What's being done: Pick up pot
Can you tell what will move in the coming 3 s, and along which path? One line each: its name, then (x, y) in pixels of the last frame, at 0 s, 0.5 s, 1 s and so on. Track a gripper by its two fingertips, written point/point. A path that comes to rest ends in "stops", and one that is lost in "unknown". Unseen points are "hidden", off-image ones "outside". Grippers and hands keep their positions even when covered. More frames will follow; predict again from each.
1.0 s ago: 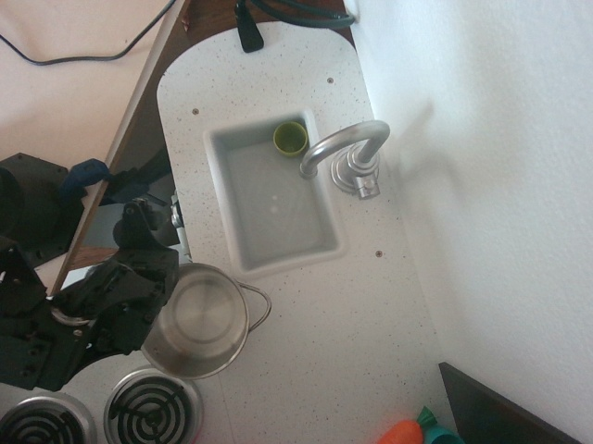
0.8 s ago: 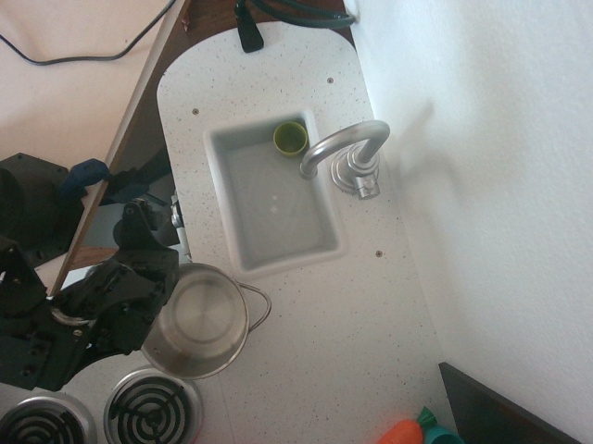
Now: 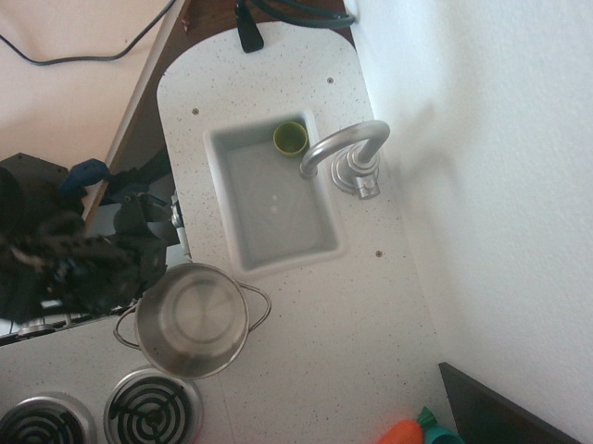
steel pot: (193, 320) (193, 320) (195, 332) (199, 337) (197, 339) (181, 348) (164, 358)
black robot gripper: (165, 245)/(157, 285) (193, 234)/(191, 278) (219, 252)/(216, 290) (223, 269)/(218, 289) (223, 278)/(220, 289) (210, 279)/(205, 291) (196, 280)/(191, 294)

